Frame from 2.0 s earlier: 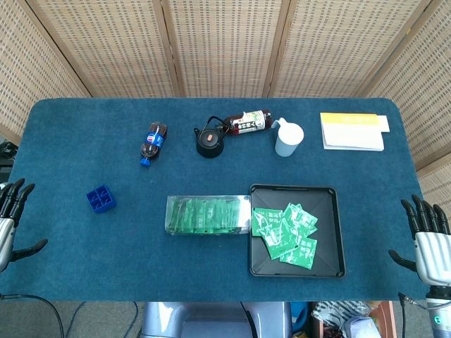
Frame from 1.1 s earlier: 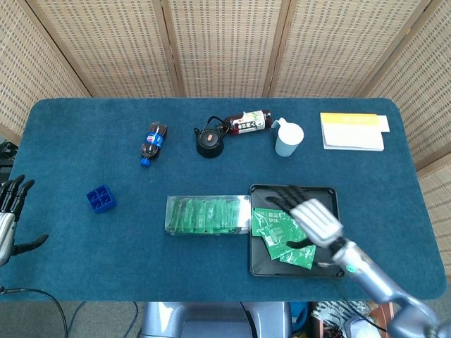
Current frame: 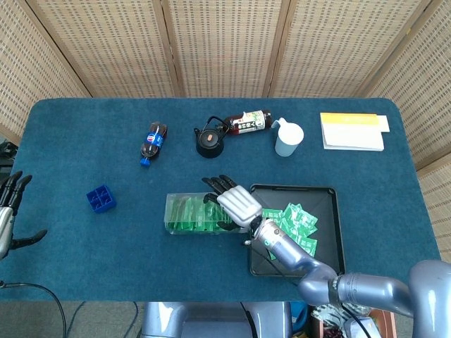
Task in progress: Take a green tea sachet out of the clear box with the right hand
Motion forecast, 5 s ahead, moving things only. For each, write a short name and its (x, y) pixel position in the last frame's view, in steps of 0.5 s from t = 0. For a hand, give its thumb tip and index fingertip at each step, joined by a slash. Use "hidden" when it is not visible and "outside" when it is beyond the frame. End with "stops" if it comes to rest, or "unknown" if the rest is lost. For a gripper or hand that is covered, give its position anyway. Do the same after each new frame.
clear plastic box with hinged lid: (206, 213) (204, 209) (205, 200) stops
right robot hand: (218, 223)/(204, 201) (216, 197)/(206, 174) (222, 177)/(218, 151) (225, 174)/(222, 146) (220, 209)/(205, 186) (226, 220)/(208, 200) (230, 222)/(214, 204) (232, 222)/(216, 205) (232, 222)/(216, 205) (233, 222)/(216, 205) (236, 221)/(220, 205)

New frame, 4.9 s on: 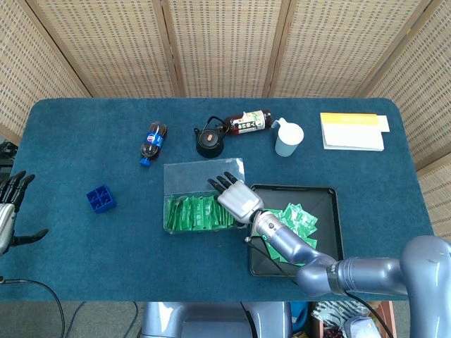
green tea sachet: hidden (237, 211) hidden hidden hidden hidden (230, 214) stops
right robot hand: (235, 222)/(218, 205) (240, 221)/(225, 204) (235, 222)/(219, 206) (228, 222)/(211, 205) (222, 221)/(205, 204) (224, 219)/(208, 202) (229, 218)/(214, 201) (228, 218)/(214, 202) (228, 217)/(215, 204) (227, 217)/(217, 207) (226, 216)/(217, 209)

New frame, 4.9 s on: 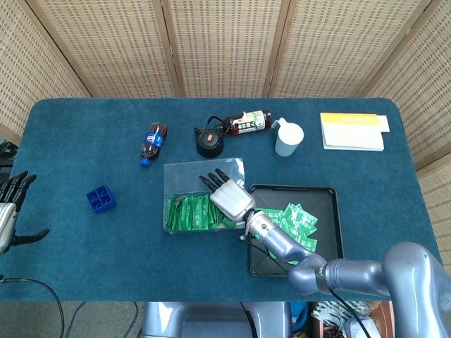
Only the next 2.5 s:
green tea sachet: (228, 216) (227, 217) (241, 205) (268, 206) (296, 221) (298, 225)
right robot hand: (226, 216)/(217, 208) (227, 215)/(219, 209) (246, 206)/(239, 196) (276, 207)/(269, 195) (309, 222)/(296, 199) (316, 230)/(295, 188)

